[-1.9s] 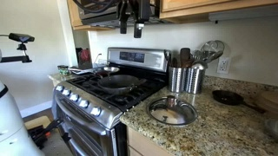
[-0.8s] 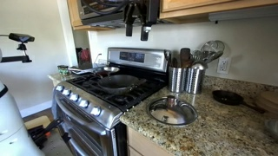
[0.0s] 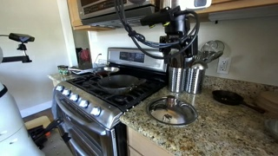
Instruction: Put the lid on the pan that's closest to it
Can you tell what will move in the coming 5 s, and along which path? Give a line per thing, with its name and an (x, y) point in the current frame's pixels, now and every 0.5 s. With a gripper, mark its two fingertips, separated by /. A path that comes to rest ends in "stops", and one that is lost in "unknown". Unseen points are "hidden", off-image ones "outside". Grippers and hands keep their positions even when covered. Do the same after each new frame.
round metal lid with knob: (172, 110) (172, 110) (172, 110) (172, 110) (172, 110) (172, 110) (172, 110) (172, 110) (173, 110) (175, 99) (174, 86)
gripper: (186, 68)/(168, 64) (187, 73)/(170, 69) (186, 82)/(170, 77) (184, 93)/(169, 87) (185, 96)/(170, 91) (179, 98)/(166, 92) (178, 101)/(165, 95) (175, 104)/(167, 100) (175, 105)/(169, 101) (179, 94)/(172, 92) (179, 79)/(171, 77)

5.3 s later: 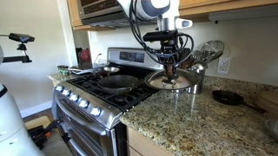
round metal lid with knob: (172, 78) (159, 72) (142, 72) (130, 73) (121, 78) (119, 81) (118, 81) stops
gripper: (175, 71)/(167, 70) (162, 65)/(155, 64) (145, 65)/(138, 65) (132, 66)/(125, 66) (125, 72)/(118, 73) (122, 74)/(116, 75) (121, 75)/(115, 75) (121, 75)/(115, 75) (121, 75)/(114, 76) (121, 75)/(114, 76) (124, 73)/(112, 74)

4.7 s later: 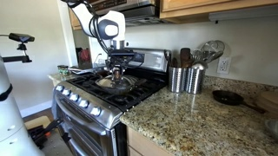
gripper: (122, 75)/(113, 75) (126, 73)/(113, 74) (131, 74)/(117, 76) (130, 75)/(117, 76) (130, 75)/(116, 76) (127, 76)/(113, 77) (127, 76)/(113, 76) (127, 75)/(113, 75) (126, 74)/(113, 73) (123, 75)/(115, 74) (119, 74)/(117, 73)

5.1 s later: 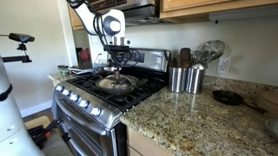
gripper: (119, 73)/(119, 73) (123, 71)/(119, 72) (127, 68)/(117, 68) (125, 70)/(112, 69) (124, 73)/(111, 71) (121, 76)/(113, 75) (121, 76)/(114, 75) (121, 74)/(115, 73) (124, 75)/(117, 74) stops

